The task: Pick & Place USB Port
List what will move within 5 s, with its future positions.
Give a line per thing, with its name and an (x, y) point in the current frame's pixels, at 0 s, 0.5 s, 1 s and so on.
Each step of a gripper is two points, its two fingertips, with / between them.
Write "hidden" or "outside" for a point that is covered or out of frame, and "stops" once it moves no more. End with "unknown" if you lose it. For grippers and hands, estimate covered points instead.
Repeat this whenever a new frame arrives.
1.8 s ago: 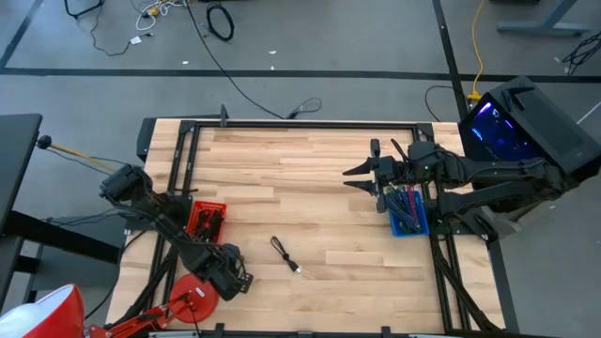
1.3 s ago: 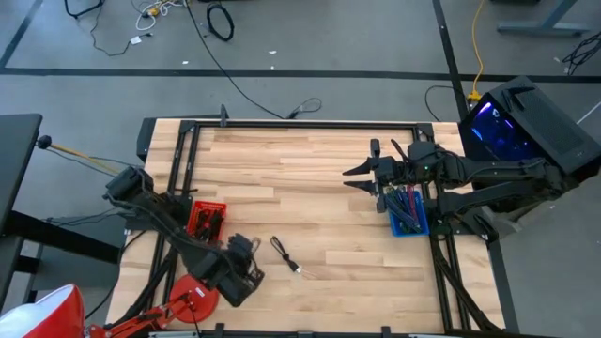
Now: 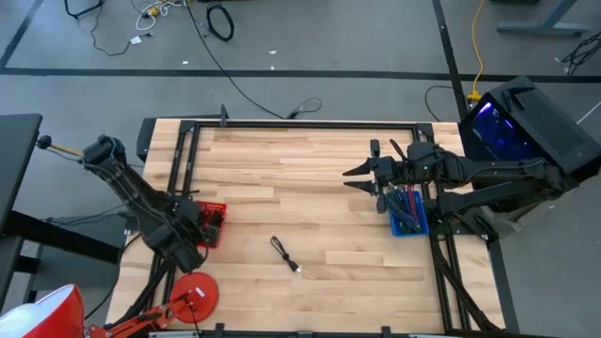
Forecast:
black bundled USB cable: (285, 255) (285, 255) (285, 255) (285, 255) (286, 256) (286, 256) (286, 257) (284, 247) (260, 226) (217, 216) (208, 221)
robot's left gripper: (199, 228)/(200, 228) (204, 231)/(206, 231) (200, 229)/(207, 230) (247, 225)/(250, 232) (277, 232)/(276, 240) (281, 245)/(278, 252) (282, 247)/(279, 254) (283, 248)/(283, 249) (265, 230)/(265, 230) (217, 220)/(217, 220) (199, 230)/(199, 230)

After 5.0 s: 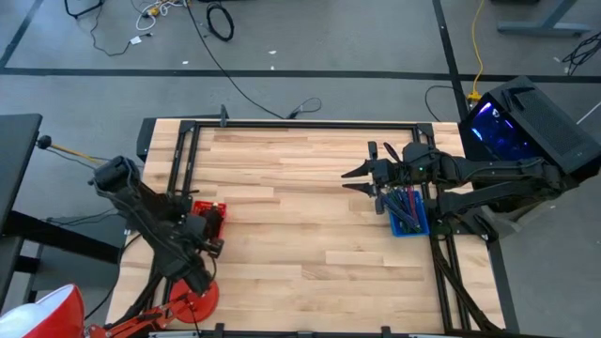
robot's left gripper: (199, 230)/(199, 230) (200, 233)/(202, 233) (202, 226)/(210, 229) (242, 202)/(250, 210) (254, 160)/(262, 165) (309, 172)/(312, 182) (309, 171)/(313, 179) (289, 176)/(292, 185) (258, 173)/(261, 181) (243, 178)/(245, 186) (224, 166)/(225, 174)
robot's right gripper: (342, 185)/(342, 177) (342, 185)/(342, 177) (342, 185)/(342, 177) (339, 183)/(339, 175) (336, 174)/(336, 168) (334, 183)/(333, 177) (333, 182)/(332, 176) (351, 167)/(352, 161) (380, 179)/(379, 173) (391, 184)/(390, 177) (394, 183)/(392, 176)

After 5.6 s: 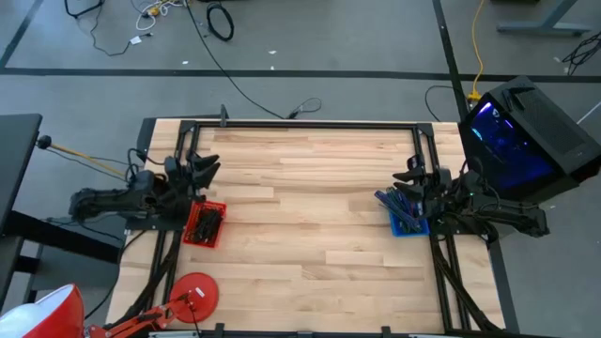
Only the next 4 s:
robot's left gripper: (219, 157)/(220, 164) (217, 151)/(218, 158) (216, 150)/(218, 157) (228, 161)/(231, 168) (236, 182)/(235, 190) stops
robot's right gripper: (392, 183)/(391, 176) (383, 185)/(383, 178) (377, 191)/(377, 185) stops

